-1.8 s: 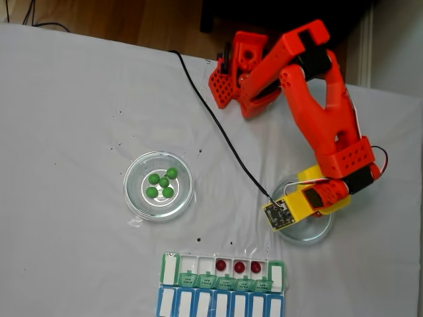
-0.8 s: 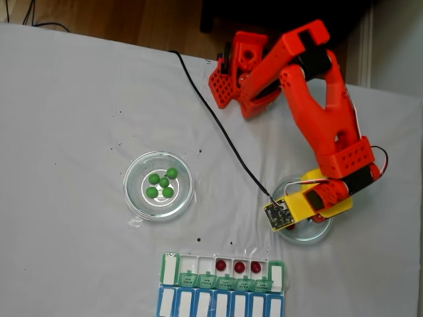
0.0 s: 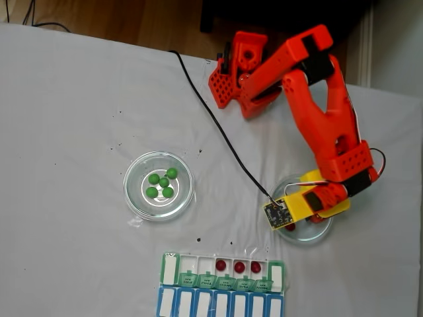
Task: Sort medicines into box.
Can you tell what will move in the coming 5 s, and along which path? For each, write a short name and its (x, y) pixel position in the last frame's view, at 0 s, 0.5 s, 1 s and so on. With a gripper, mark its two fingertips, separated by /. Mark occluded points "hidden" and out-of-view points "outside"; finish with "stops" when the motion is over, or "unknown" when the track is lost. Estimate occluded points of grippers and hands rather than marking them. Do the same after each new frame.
robot gripper: (307, 221)/(301, 207) (306, 221)/(299, 206) (305, 221)/(299, 205) (303, 221)/(299, 205) (305, 219)/(301, 204) (308, 217)/(303, 202) (307, 215)/(302, 200) stops

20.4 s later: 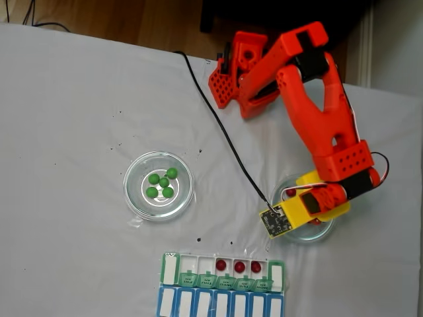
robot gripper: (307, 222)/(298, 207) (313, 217)/(304, 204) (315, 221)/(306, 208) (314, 223)/(305, 210) (312, 224)/(303, 211) (310, 226)/(301, 213) stops

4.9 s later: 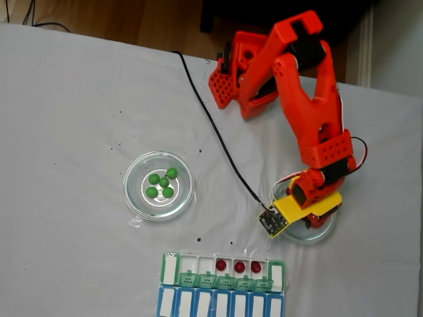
round red pill: (306, 219) (306, 218) (306, 218) (305, 216) (299, 212) (294, 207) (274, 211) hidden hidden hidden hidden
robot gripper: (308, 228)/(302, 213) (308, 227)/(303, 213) (307, 224)/(303, 213) (306, 222)/(302, 213) (300, 219)/(296, 209) (295, 216)/(291, 205) (275, 221)/(272, 209) (238, 234)/(237, 222) (203, 249)/(204, 237) (202, 263)/(204, 252) (202, 271)/(204, 260)

